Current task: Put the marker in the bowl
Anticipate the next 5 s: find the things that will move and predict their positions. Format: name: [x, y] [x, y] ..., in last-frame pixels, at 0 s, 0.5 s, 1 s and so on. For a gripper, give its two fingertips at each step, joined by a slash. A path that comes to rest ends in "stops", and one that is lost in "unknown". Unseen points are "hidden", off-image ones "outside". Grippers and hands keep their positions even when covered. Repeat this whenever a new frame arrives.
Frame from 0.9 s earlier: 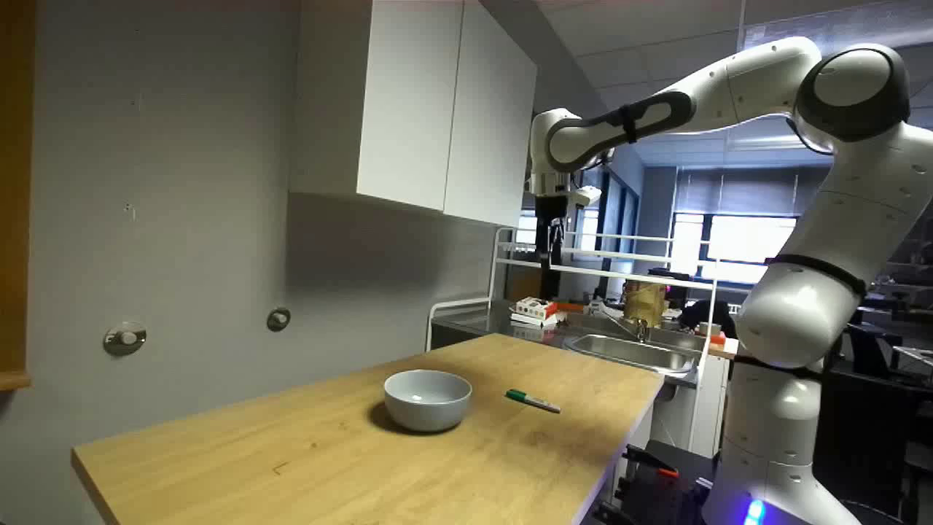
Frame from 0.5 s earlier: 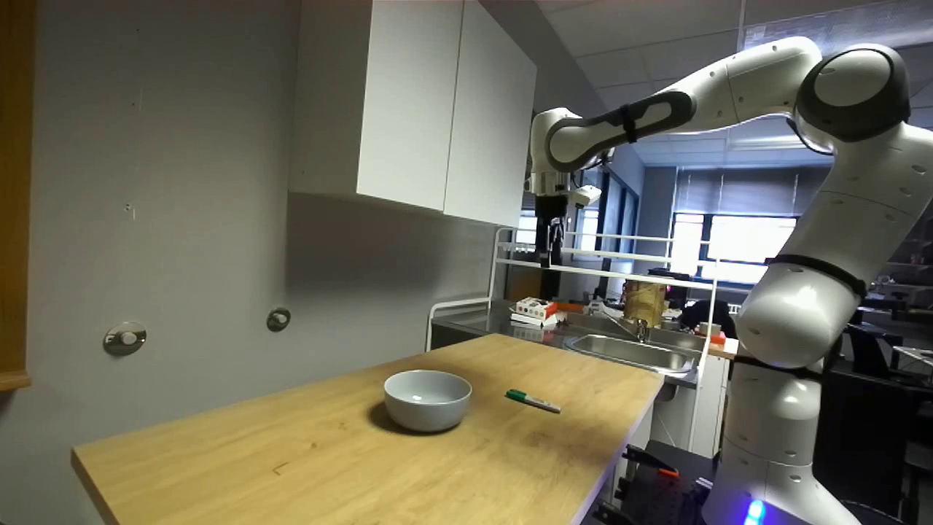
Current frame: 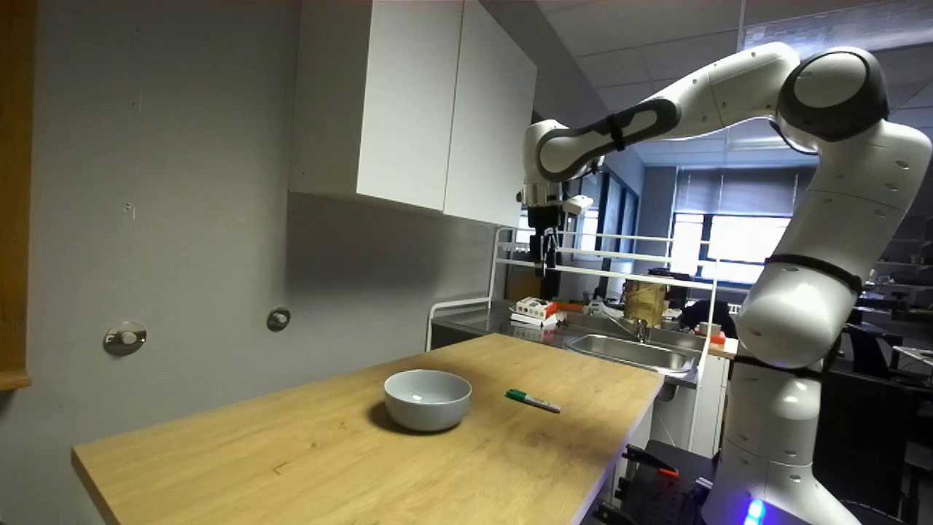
gripper: [551, 267]/[541, 277] [525, 312]/[511, 317] [516, 354]/[499, 352] [523, 376]/[504, 373] [539, 388]/[521, 388] [545, 397]/[527, 399] [545, 398]/[535, 401] [540, 391]/[537, 392] [535, 383]/[524, 387] [539, 386]/[519, 392] [541, 396]/[525, 401]

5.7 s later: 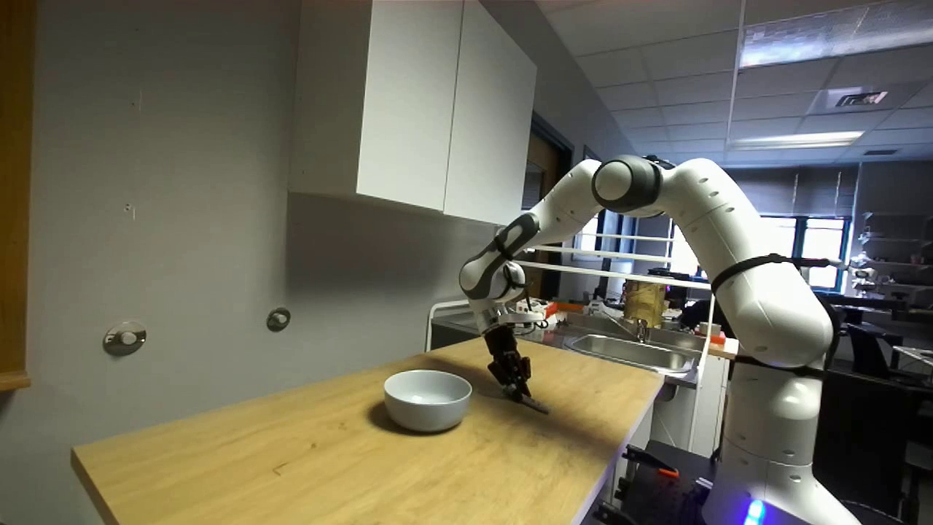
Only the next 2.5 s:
green-capped marker: [526, 400] [495, 381] [472, 361] [452, 357] hidden hidden
gripper: [527, 397]/[521, 399] [496, 375]/[489, 377] [471, 351]/[463, 353] [446, 344]/[438, 346] [434, 345]/[426, 348] [441, 368]/[425, 376]

